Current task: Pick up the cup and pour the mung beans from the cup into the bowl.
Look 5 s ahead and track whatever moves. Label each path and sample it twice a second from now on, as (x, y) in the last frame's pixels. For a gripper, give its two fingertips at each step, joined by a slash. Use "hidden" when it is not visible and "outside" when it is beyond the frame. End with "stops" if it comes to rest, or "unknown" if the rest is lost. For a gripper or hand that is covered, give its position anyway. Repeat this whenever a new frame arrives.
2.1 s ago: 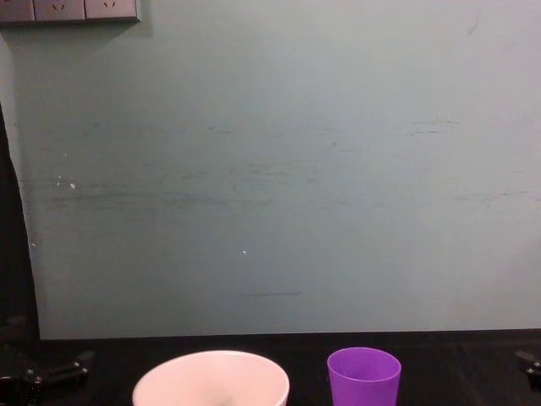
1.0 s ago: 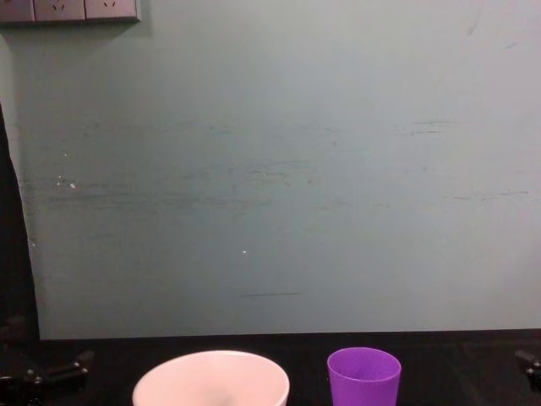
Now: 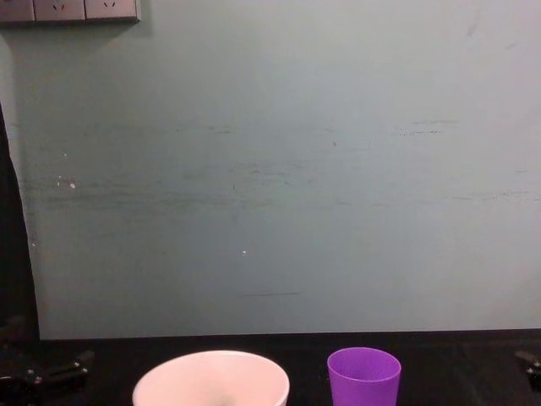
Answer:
purple plastic cup: (363, 403) (363, 403) (363, 403) (363, 403) (363, 403) (363, 402) (362, 402) (362, 401) (362, 391) (367, 352) (372, 309)
robot's right gripper: (521, 360)/outside (521, 360)/outside (521, 360)/outside (497, 390)/outside outside/(462, 365) (352, 404)/(406, 364) (328, 397)/(382, 365) (324, 399)/(378, 370) (329, 392)/(373, 370) (337, 340)/(377, 322) (339, 283)/(380, 271)

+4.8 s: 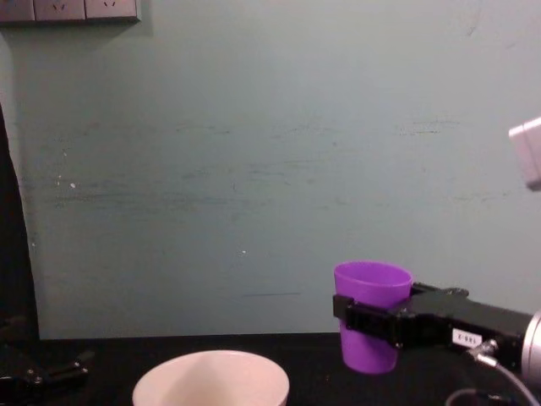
purple plastic cup: (372, 316) (372, 299) stops
robot's right gripper: (339, 304)/(380, 290) (339, 280)/(380, 267) stops

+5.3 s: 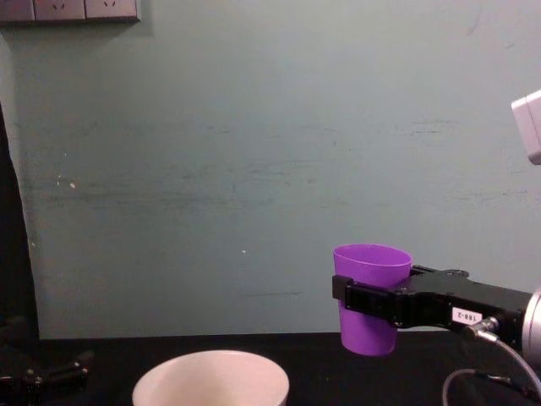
purple plastic cup: (371, 299) (352, 300) (324, 302) (303, 306) (285, 311) (272, 316) (263, 321) (258, 323) (255, 324) (251, 325) (249, 325)
robot's right gripper: (338, 284)/(380, 271) (320, 292)/(362, 270) (288, 313)/(324, 270) (266, 328)/(290, 273) (260, 342)/(272, 283) (250, 351)/(253, 289) (246, 359)/(243, 296) (245, 361)/(238, 299) (247, 364)/(236, 302) (245, 368)/(231, 306) (243, 369)/(227, 307)

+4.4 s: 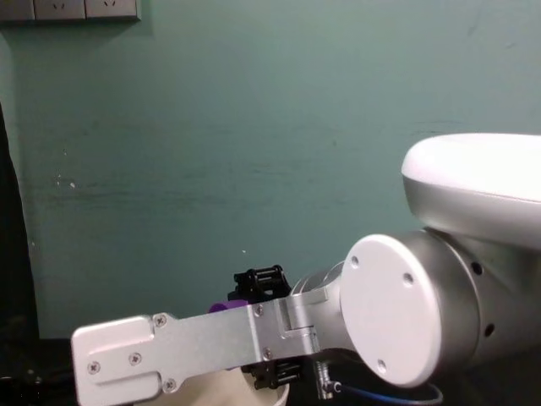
purple plastic cup: (252, 325) (249, 325) (247, 325) (245, 326) (244, 327) (244, 326) (243, 325) (243, 324) (255, 322) (297, 316) (334, 322)
robot's right gripper: (246, 366)/(233, 304) (243, 368)/(228, 307) (244, 370)/(226, 310) (245, 373)/(225, 313) (245, 375)/(222, 315) (246, 375)/(223, 316) (247, 374)/(220, 317) (248, 374)/(220, 317) (248, 368)/(222, 310) (275, 346)/(279, 283) (309, 338)/(333, 285)

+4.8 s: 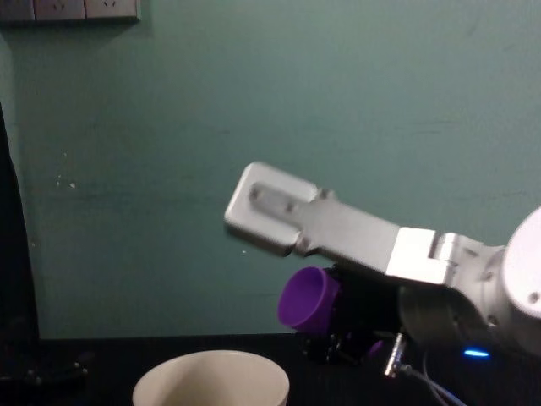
purple plastic cup: (330, 313) (340, 340) (349, 367) (357, 387) (363, 396) (366, 400) stops
robot's right gripper: (299, 338)/(318, 281) (314, 345)/(348, 304) (321, 367)/(359, 340) (324, 384)/(362, 361) (322, 384)/(370, 357) (327, 343)/(382, 315) (383, 285)/(446, 264) (437, 314)/(503, 293) (443, 331)/(509, 310) stops

